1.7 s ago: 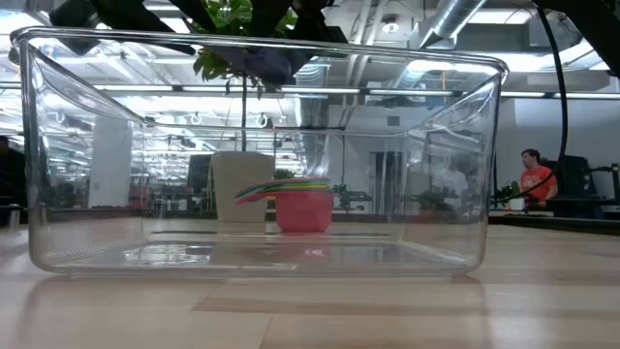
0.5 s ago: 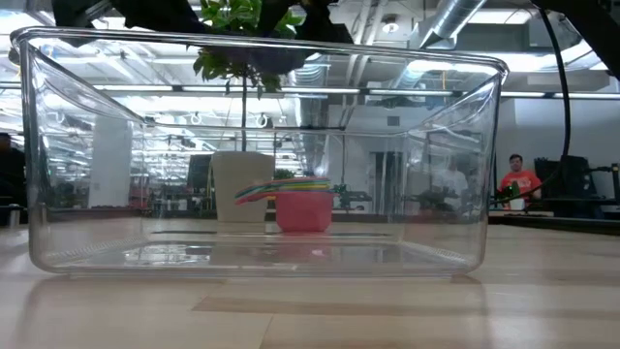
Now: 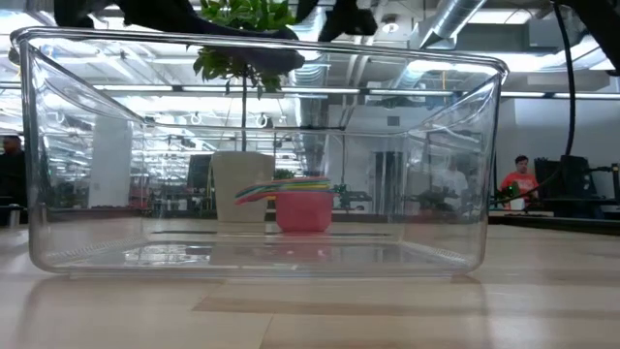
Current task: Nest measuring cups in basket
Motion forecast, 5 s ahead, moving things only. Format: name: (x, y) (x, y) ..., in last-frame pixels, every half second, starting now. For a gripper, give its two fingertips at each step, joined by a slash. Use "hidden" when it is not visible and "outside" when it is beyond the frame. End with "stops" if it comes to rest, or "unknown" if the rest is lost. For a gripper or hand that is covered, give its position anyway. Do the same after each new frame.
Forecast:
small purple measuring cup: (268, 53) (278, 74) (288, 96) (289, 131) (299, 154) (298, 162) (294, 166) (290, 170) (285, 169) stops
robot's left gripper: (205, 40)/(205, 40) (224, 19)/(224, 19) (252, 64)/(252, 64) (251, 117)/(251, 117) (267, 124)/(267, 124) (263, 131)/(263, 131) (261, 133)/(261, 133) (254, 142)/(255, 139) (259, 138)/(263, 126) (244, 159)/(249, 147) (241, 162)/(247, 151)
robot's right gripper: (297, 25)/(317, 51) outside/(357, 19) outside outside outside outside outside outside stops

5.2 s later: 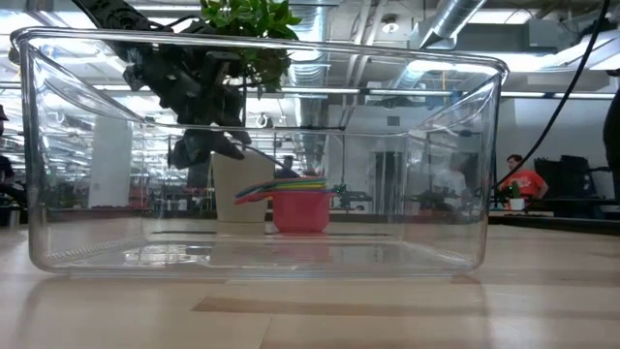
robot's left gripper: (243, 156)/(248, 144) (241, 148)/(246, 138) (239, 150)/(245, 139) (215, 145)/(220, 133) (248, 106)/(250, 95) (248, 128)/(250, 122) (241, 136)/(243, 132) (246, 150)/(248, 146) (243, 152)/(245, 149) (249, 148)/(251, 144) (251, 145)/(253, 141)
robot's right gripper: outside outside outside outside outside outside outside outside outside outside/(364, 6) (396, 99)/(408, 92)

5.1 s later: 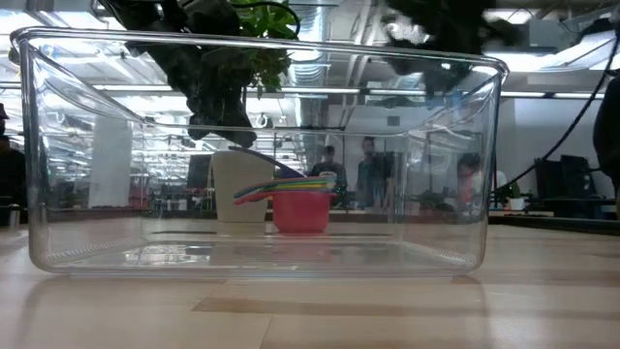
small purple measuring cup: (282, 171) (282, 171) (267, 172) (265, 172) (264, 172) (264, 172) (266, 174) (271, 178) (278, 183) (280, 182) (285, 181)
stack of colorful measuring cups: (295, 204) (295, 204) (281, 204) (279, 204) (279, 204) (279, 204) (281, 203) (287, 204) (294, 206) stops
robot's left gripper: (251, 145)/(253, 140) (259, 138)/(262, 133) (259, 138)/(262, 133) (257, 141)/(259, 136) (256, 142)/(259, 137) (245, 151)/(248, 148) (239, 155)/(242, 153) (243, 179)/(246, 177) (237, 145)/(240, 142) (233, 174)/(234, 172) (247, 209)/(247, 209)
robot's right gripper: (418, 97)/(433, 92) (324, 113)/(334, 128) (301, 159)/(311, 172) (288, 133)/(297, 146) (263, 153)/(271, 164) (268, 165)/(275, 173) (268, 166)/(275, 173) (270, 167)/(276, 173) (266, 156)/(272, 163) (335, 118)/(336, 119) (341, 100)/(341, 101)

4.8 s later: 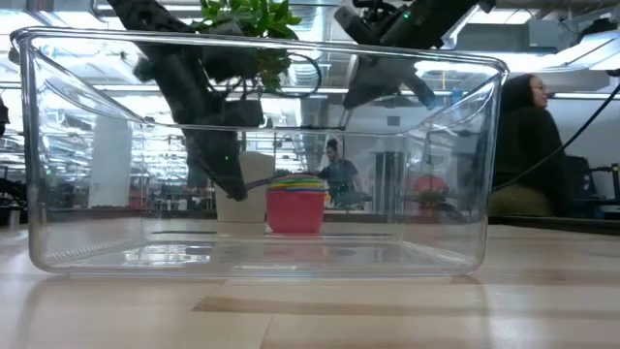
small purple measuring cup: (282, 181) (290, 180) (294, 179) (294, 179) (294, 179) (303, 179) (310, 178) (300, 177) (286, 177) stops
stack of colorful measuring cups: (294, 206) (294, 206) (294, 206) (294, 206) (294, 206) (304, 205) (311, 205) (299, 203) (282, 202) stops
robot's left gripper: (242, 199)/(243, 199) (279, 178)/(279, 178) (234, 157)/(234, 157) (232, 177)/(232, 177) (258, 190)/(259, 190) (273, 205)/(274, 205) (275, 202)/(275, 202) (259, 203)/(260, 203) (246, 205)/(247, 205) (220, 183)/(220, 183) (227, 178)/(227, 178)
robot's right gripper: (342, 105)/(344, 107) (340, 96)/(342, 98) (373, 127)/(375, 128) (346, 189)/(346, 189) (328, 196)/(329, 196) (323, 192)/(324, 192) (322, 192)/(323, 193) (324, 197)/(324, 197) (302, 181)/(303, 181) (329, 151)/(330, 151) (312, 180)/(313, 180)

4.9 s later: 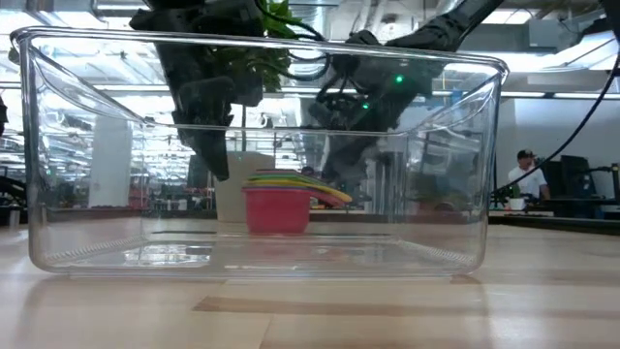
robot's left gripper: (225, 180)/(225, 179) (242, 173)/(242, 172) (237, 188)/(237, 188) (226, 186)/(226, 186) (240, 189)/(240, 189) (243, 188)/(243, 188) (236, 189)/(236, 189) (246, 187)/(246, 187) (234, 166)/(234, 166) (196, 158)/(196, 158) (183, 159)/(183, 159)
robot's right gripper: (319, 182)/(320, 182) (302, 202)/(303, 203) (308, 183)/(310, 184) (313, 166)/(315, 167) (318, 179)/(320, 180) (318, 178)/(320, 179) (325, 197)/(326, 197) (317, 196)/(318, 197) (313, 179)/(315, 180) (319, 138)/(322, 140) (324, 82)/(325, 84)

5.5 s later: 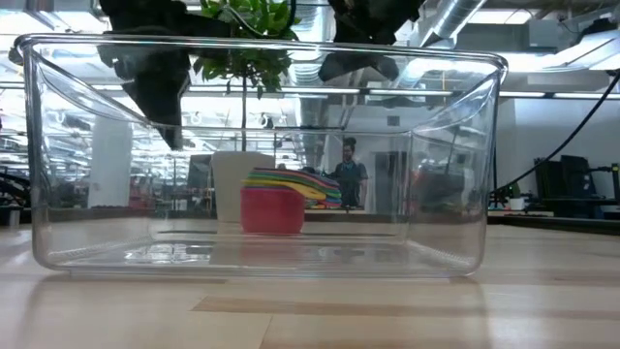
robot's left gripper: (179, 149)/(178, 149) (157, 122)/(156, 122) (156, 127)/(155, 127) (151, 128)/(151, 129) (146, 130)/(146, 130) (145, 130)/(145, 130) (149, 129)/(148, 130) (156, 173)/(155, 174) (186, 182)/(185, 182) (205, 204)/(204, 204) (226, 199)/(225, 199)
robot's right gripper: (317, 75)/(320, 78) (315, 75)/(317, 77) (296, 61)/(298, 63) (300, 95)/(318, 114) (279, 147)/(300, 169) (276, 163)/(297, 182) (270, 178)/(292, 197) stops

